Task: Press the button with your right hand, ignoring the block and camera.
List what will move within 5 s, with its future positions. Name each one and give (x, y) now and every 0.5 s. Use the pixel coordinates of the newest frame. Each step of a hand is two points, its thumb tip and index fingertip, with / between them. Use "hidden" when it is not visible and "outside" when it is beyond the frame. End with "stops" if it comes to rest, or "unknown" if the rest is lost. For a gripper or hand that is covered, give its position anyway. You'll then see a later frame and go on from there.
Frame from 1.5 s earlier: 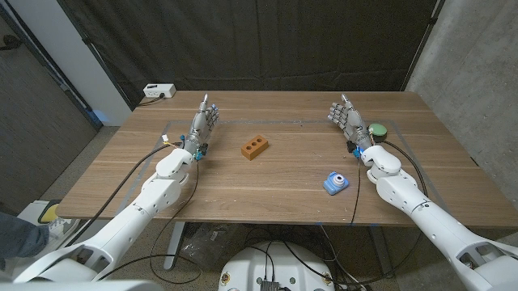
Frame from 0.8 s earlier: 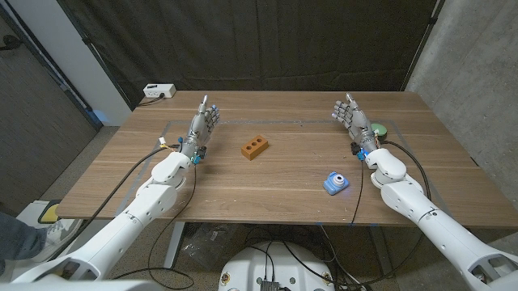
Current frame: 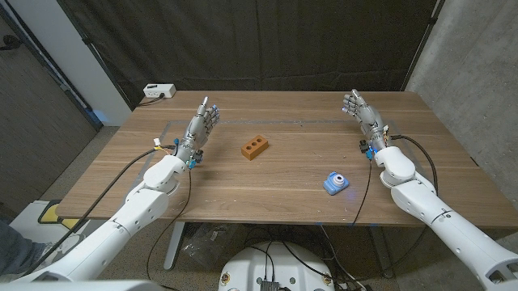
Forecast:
left robot hand: (206, 97)/(215, 106) (205, 98)/(213, 106) (203, 100)/(211, 107) (202, 101)/(210, 108) (201, 104)/(209, 109) (201, 105)/(209, 111) (203, 106)/(210, 111) (203, 107)/(210, 112) stops
right robot hand: (353, 90)/(345, 96) (354, 92)/(351, 96) (355, 95)/(357, 97) (357, 98)/(364, 97) (361, 102)/(372, 99) (361, 107)/(375, 103) (360, 110)/(376, 107) (359, 113)/(376, 109) (359, 114)/(376, 111) (360, 118)/(376, 116) (361, 122)/(377, 120)

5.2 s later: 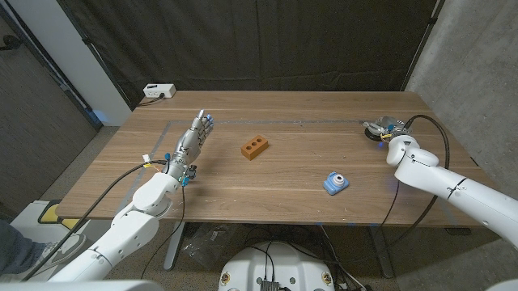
robot's right hand: (367, 120) (366, 122) (366, 124) (363, 129) (361, 133) (360, 137) (360, 138) (359, 137) (360, 133) (364, 127) (364, 120)

